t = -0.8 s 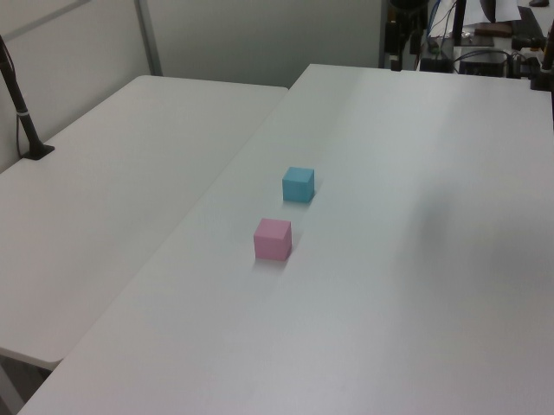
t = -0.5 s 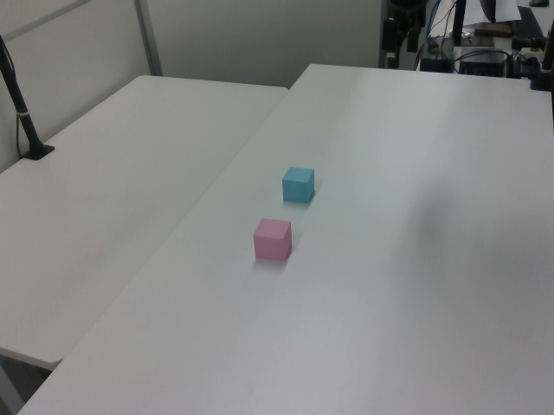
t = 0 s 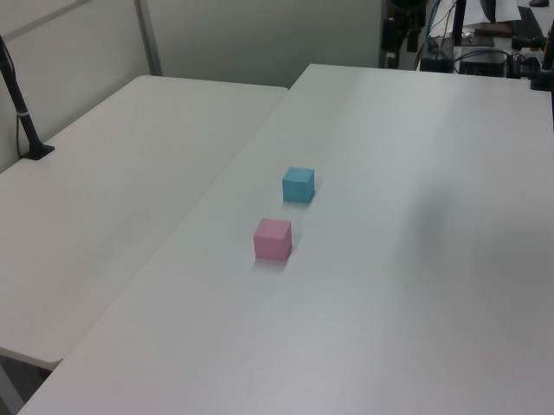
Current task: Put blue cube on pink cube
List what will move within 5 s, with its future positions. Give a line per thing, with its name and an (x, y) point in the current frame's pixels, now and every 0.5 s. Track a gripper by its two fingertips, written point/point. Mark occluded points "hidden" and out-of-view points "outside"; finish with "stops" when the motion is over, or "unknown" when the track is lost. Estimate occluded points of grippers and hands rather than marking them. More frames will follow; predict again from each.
blue cube: (299, 185) (299, 185) (299, 185) (299, 185) (299, 185) (299, 185) (299, 185) (299, 185) (298, 179) (302, 116) (298, 116)
gripper: (411, 53)/(393, 69) (411, 53)/(393, 69) (406, 56)/(388, 72) (341, 97)/(323, 112) (317, 116)/(299, 130) (308, 142)/(291, 158) (304, 171)/(289, 191) (302, 179)/(291, 196) (300, 179)/(291, 193) (301, 114)/(291, 125) (305, 106)/(295, 117)

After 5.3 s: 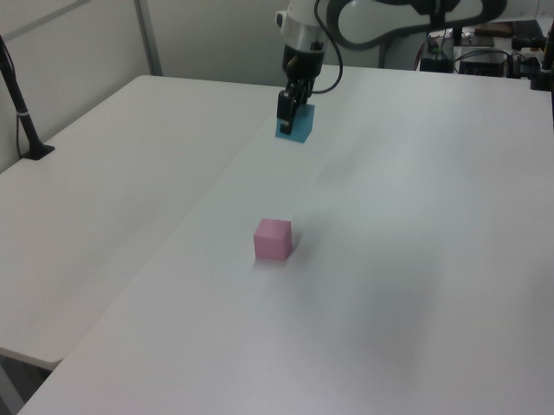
blue cube: (295, 123) (281, 158) (276, 183) (274, 202) (274, 211) stops
gripper: (295, 122)/(285, 134) (283, 153)/(272, 167) (277, 180)/(266, 194) (274, 197)/(263, 212) (277, 208)/(266, 224) (282, 206)/(264, 229) (279, 193)/(258, 216) (309, 103)/(286, 118) (394, 49)/(375, 64) (427, 50)/(414, 66) (426, 49)/(412, 64)

